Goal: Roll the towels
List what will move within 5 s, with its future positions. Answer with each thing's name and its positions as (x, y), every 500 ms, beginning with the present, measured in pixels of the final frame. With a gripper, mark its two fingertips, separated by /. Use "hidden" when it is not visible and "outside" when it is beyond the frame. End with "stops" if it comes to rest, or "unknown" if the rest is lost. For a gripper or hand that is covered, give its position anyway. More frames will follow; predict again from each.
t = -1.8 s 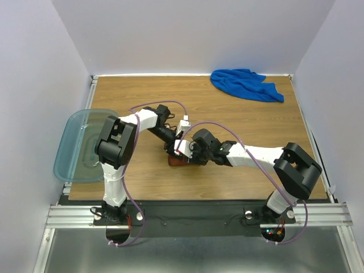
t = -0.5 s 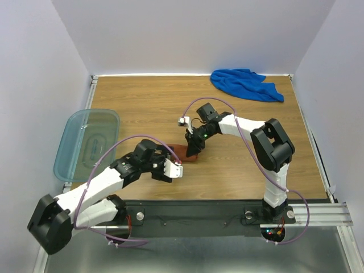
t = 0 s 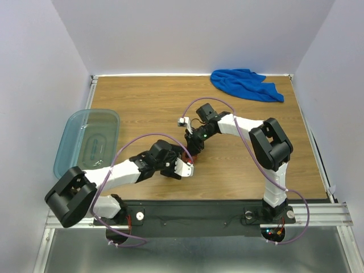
brown rolled towel: (182, 153) (182, 153) (182, 155) (169, 147) (129, 128) (97, 131) (95, 135) (101, 136) (105, 134) stops
robot's left gripper: (177, 148)/(175, 165) (179, 148)/(178, 159) (178, 152)/(178, 160) (168, 147)/(170, 154) (125, 120)/(131, 125) (81, 132)/(89, 133) (88, 138)/(96, 138) (95, 138)/(102, 138) (101, 137)/(108, 136) stops
robot's right gripper: (187, 157)/(187, 155) (187, 157)/(187, 155) (189, 157)/(191, 149) (211, 129)/(218, 123) (212, 130)/(219, 124) (212, 131)/(219, 125) (213, 132)/(220, 126) (212, 135)/(220, 129) (213, 137)/(220, 131) stops

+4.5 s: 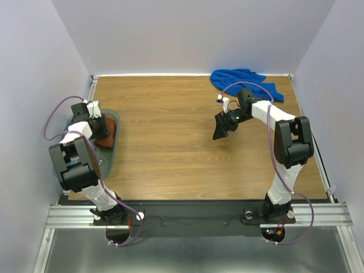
blue towel: (246, 85) (246, 85) (246, 85) (246, 85) (246, 85) (246, 85) (246, 85) (241, 85) (245, 109) (243, 135) (242, 146)
robot's left gripper: (103, 135)/(109, 134) (102, 135)/(109, 134) (98, 136)/(111, 135) (91, 131)/(109, 129) (101, 93)/(120, 98) (151, 91)/(167, 102) (154, 99)/(169, 109) (149, 97)/(165, 107) (141, 101)/(157, 109) (163, 109)/(174, 117) (160, 108)/(172, 114)
robot's right gripper: (213, 138)/(220, 133) (213, 138)/(220, 132) (213, 138)/(220, 132) (213, 138)/(220, 132) (215, 131)/(223, 125) (232, 106)/(247, 102) (232, 97)/(245, 94) (236, 96)/(236, 96) (231, 138)/(231, 138) (244, 155)/(250, 146) (232, 121)/(241, 119)

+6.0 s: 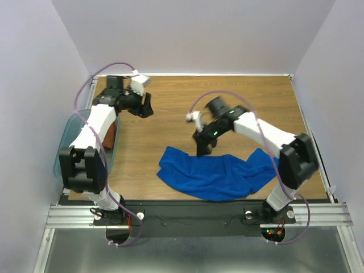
blue towel: (219, 175) (219, 175) (219, 175) (219, 175) (216, 170) (206, 146) (205, 124) (210, 121) (201, 136) (196, 142) (196, 142)
robot's left gripper: (145, 108)/(154, 113) (163, 146)/(169, 151) (164, 147)/(170, 154) (165, 146)/(170, 153) (170, 147)/(171, 148) (157, 128)/(157, 128) (139, 94)/(139, 94) (142, 109)/(142, 109) (136, 163)/(136, 171) (142, 116)/(144, 118) (142, 120)/(148, 124)
robot's right gripper: (196, 158)/(199, 150) (254, 143)/(261, 138) (259, 150)/(266, 146) (259, 151)/(261, 151) (257, 150)/(257, 150) (261, 132)/(261, 132) (275, 99)/(275, 99) (272, 107)/(272, 107) (275, 116)/(275, 116) (273, 120)/(273, 120) (271, 119)/(271, 119)

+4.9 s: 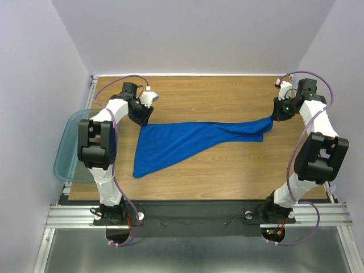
blue towel: (196, 142) (196, 142) (196, 141) (196, 127) (207, 97) (207, 118) (205, 142) (202, 135) (197, 133) (197, 140) (197, 142)
robot's left gripper: (142, 121)/(147, 125) (143, 122)/(148, 125) (145, 123)/(146, 124) (141, 100)/(141, 100) (127, 74)/(127, 74) (124, 96)/(124, 96) (136, 106)/(136, 106) (141, 107)/(141, 107) (131, 103)/(131, 103) (132, 125)/(132, 125) (130, 135)/(130, 135)
robot's right gripper: (272, 118)/(272, 118) (271, 119)/(271, 119) (271, 119)/(271, 119) (275, 104)/(275, 104) (288, 84)/(288, 84) (302, 92)/(302, 92) (279, 113)/(279, 113) (270, 108)/(270, 108) (269, 114)/(269, 114) (267, 128)/(267, 128) (267, 136)/(267, 136)

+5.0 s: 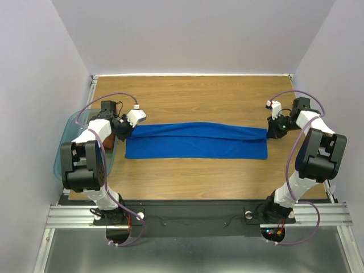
robot's left gripper: (130, 135)/(130, 135) (128, 130)/(128, 130) (127, 142)/(127, 142) (127, 141)/(129, 148) (127, 141)/(129, 148) (126, 142)/(127, 148) (127, 146)/(128, 153) (127, 146)/(128, 152) (128, 146)/(128, 153) (128, 149)/(129, 156) (128, 152)/(129, 152)
robot's right gripper: (267, 136)/(267, 136) (270, 132)/(270, 132) (269, 144)/(269, 144) (267, 145)/(271, 141) (261, 152)/(263, 147) (263, 148)/(265, 145) (264, 147)/(264, 147) (263, 146)/(263, 146) (262, 158)/(262, 158) stops

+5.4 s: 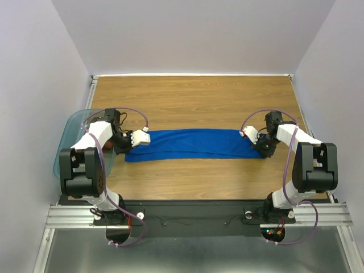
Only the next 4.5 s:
blue towel: (196, 144) (196, 146) (197, 147) (197, 148) (197, 147) (198, 144) (200, 141) stops
robot's left gripper: (129, 153)/(129, 153) (128, 161)/(128, 161) (128, 162)/(128, 162) (127, 161)/(127, 161) (128, 158)/(128, 158) (137, 142)/(137, 142) (132, 139)/(132, 139) (132, 135)/(132, 135) (129, 135)/(129, 135) (128, 141)/(128, 141)
robot's right gripper: (263, 156)/(263, 156) (263, 156)/(263, 156) (268, 155)/(268, 155) (272, 154)/(272, 154) (272, 154)/(272, 154) (272, 154)/(272, 154) (272, 148)/(272, 148) (273, 142)/(273, 142) (276, 141)/(276, 141) (275, 148)/(275, 148)

